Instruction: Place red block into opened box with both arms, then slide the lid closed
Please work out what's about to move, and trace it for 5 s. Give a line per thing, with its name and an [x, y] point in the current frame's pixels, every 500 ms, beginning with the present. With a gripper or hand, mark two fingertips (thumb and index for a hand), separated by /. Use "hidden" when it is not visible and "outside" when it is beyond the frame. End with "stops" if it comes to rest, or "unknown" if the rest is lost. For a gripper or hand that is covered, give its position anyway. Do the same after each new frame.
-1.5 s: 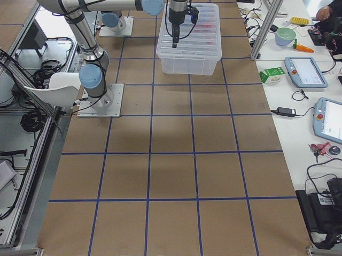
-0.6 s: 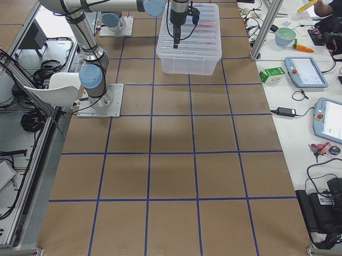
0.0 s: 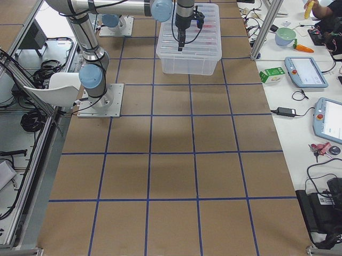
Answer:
clear plastic box lid: [190, 30] [190, 30] [190, 30] [190, 30] [190, 30] [190, 31] [190, 33] [191, 34] [191, 38] [191, 41] [191, 43]
human hand: [311, 7]/[305, 7] [310, 8]/[304, 8] [310, 9]/[303, 10] [309, 11]/[302, 11] [309, 11]/[301, 13] stops
robot's right gripper: [179, 40]/[180, 51] [184, 44]/[184, 55] [187, 50]/[187, 61] [188, 52]/[188, 63] [188, 54]/[188, 65] [188, 55]/[188, 67] [189, 58]/[190, 69] [191, 63]/[192, 74] [191, 67]/[194, 78] [192, 71]/[195, 83] [192, 74]/[195, 86]

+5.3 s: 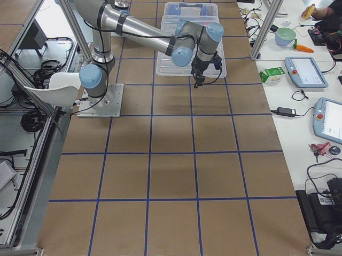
robot's left gripper: outside outside/[195, 1] [189, 1]/[194, 5] [187, 4]/[193, 8] [185, 9]/[191, 13] [187, 12]/[190, 13] [189, 2]/[192, 4] outside [188, 8]/[189, 10] [185, 16]/[186, 19] [184, 22]/[184, 24]
robot's right gripper: [192, 77]/[195, 89] [192, 79]/[195, 91] [192, 79]/[195, 91] [193, 73]/[196, 85] [189, 60]/[190, 72] [185, 54]/[186, 66] [182, 51]/[183, 63] [182, 51]/[182, 63] [181, 52]/[182, 63] stops

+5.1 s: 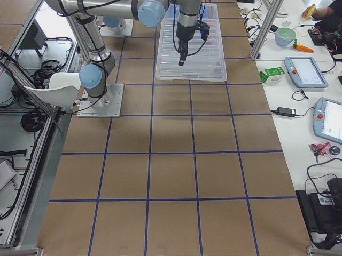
robot's left gripper: [183, 23]/[183, 26] [182, 26]/[182, 29] [181, 28]/[181, 31] [183, 21]/[184, 27] [185, 6]/[186, 13] outside outside outside outside outside outside
robot's right gripper: [180, 54]/[181, 65] [180, 54]/[181, 65] [179, 56]/[180, 67] [179, 56]/[179, 67] [179, 56]/[179, 68] [181, 66]/[181, 77] [181, 77]/[181, 89] [182, 81]/[182, 93] [183, 82]/[182, 94] [185, 79]/[185, 90] [187, 72]/[187, 83]

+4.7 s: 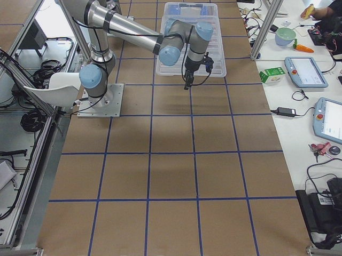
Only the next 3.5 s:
clear plastic box lid: [191, 45] [191, 40] [191, 35] [191, 32] stops
robot's right gripper: [186, 77]/[186, 88] [187, 70]/[187, 80] [187, 64]/[187, 75] [187, 62]/[187, 72] [186, 61]/[187, 71] [189, 56]/[189, 67] [183, 39]/[183, 49] [178, 35]/[177, 46]

